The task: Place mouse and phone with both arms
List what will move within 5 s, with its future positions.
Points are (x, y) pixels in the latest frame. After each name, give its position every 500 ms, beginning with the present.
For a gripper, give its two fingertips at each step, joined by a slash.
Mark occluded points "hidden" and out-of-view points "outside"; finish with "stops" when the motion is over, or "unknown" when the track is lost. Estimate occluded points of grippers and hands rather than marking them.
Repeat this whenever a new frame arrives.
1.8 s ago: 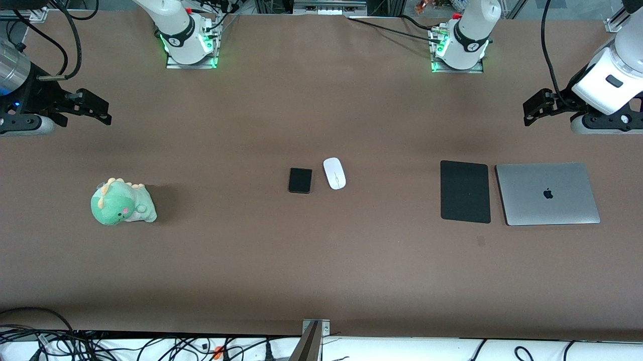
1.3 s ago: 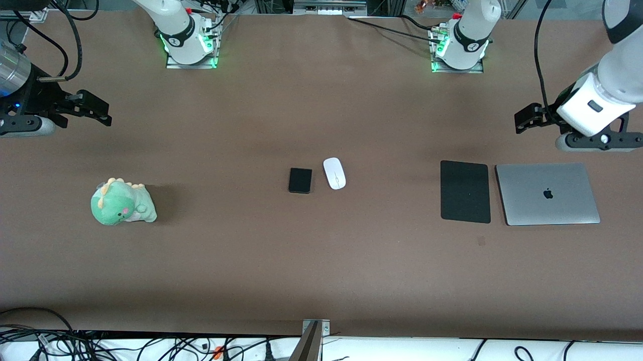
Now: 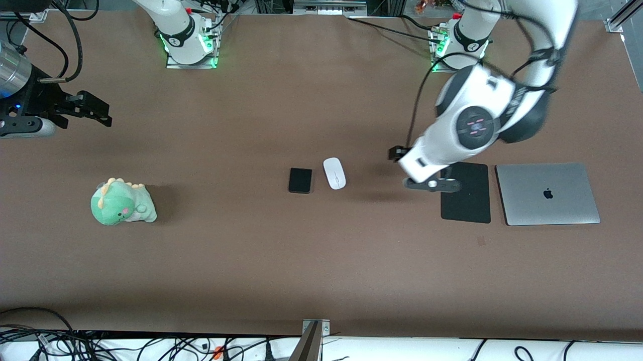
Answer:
white computer mouse: (335, 173) (335, 173) hidden hidden hidden hidden (461, 175) (476, 187) (472, 189) stops
robot's left gripper: (393, 159)/(424, 161) (338, 172)/(365, 171) (321, 175)/(346, 172) (324, 178)/(348, 173) (323, 175)/(339, 171) (369, 171)/(387, 167) (446, 179)/(465, 179) (469, 187)/(485, 190) (459, 189)/(478, 193) (471, 174)/(500, 181) (510, 158)/(546, 164)
robot's right gripper: (68, 125)/(109, 123) (68, 125)/(109, 123) (68, 125)/(109, 123) (68, 125)/(109, 123) (68, 125)/(109, 123) (68, 124)/(109, 123) (79, 129)/(119, 127) (137, 142)/(174, 136) (231, 167)/(262, 169) (278, 170)/(304, 177) (285, 171)/(310, 177)

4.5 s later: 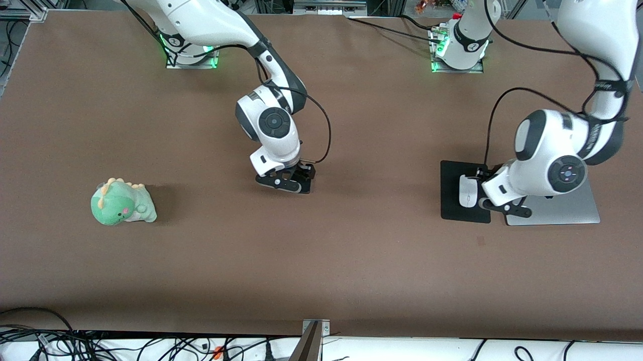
small black phone: (299, 180) (299, 180) (299, 180) (299, 180) (295, 182) (236, 194) (197, 201) stops
robot's left gripper: (470, 175)/(498, 182) (508, 159)/(544, 165) (556, 148)/(600, 150) (553, 131)/(596, 131) (544, 131)/(587, 132) stops
robot's right gripper: (277, 171)/(303, 177) (285, 171)/(309, 177) (289, 171)/(313, 175) (288, 173)/(312, 176) (282, 177)/(303, 179) (219, 192)/(243, 190) (182, 195)/(204, 194) (182, 194)/(204, 192) (161, 180)/(191, 178) (116, 132)/(152, 130) (98, 130)/(136, 128)

